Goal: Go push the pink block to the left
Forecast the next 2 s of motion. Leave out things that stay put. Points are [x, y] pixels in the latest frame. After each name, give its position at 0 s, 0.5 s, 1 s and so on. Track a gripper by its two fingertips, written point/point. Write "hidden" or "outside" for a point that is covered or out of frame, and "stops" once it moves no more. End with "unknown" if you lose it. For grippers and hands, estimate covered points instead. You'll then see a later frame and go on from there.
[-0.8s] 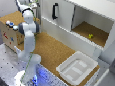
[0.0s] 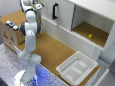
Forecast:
gripper: [32, 14]/[30, 15] [32, 16]/[32, 16] [31, 17]/[31, 17] [29, 17]/[29, 17] [29, 17]/[29, 17]

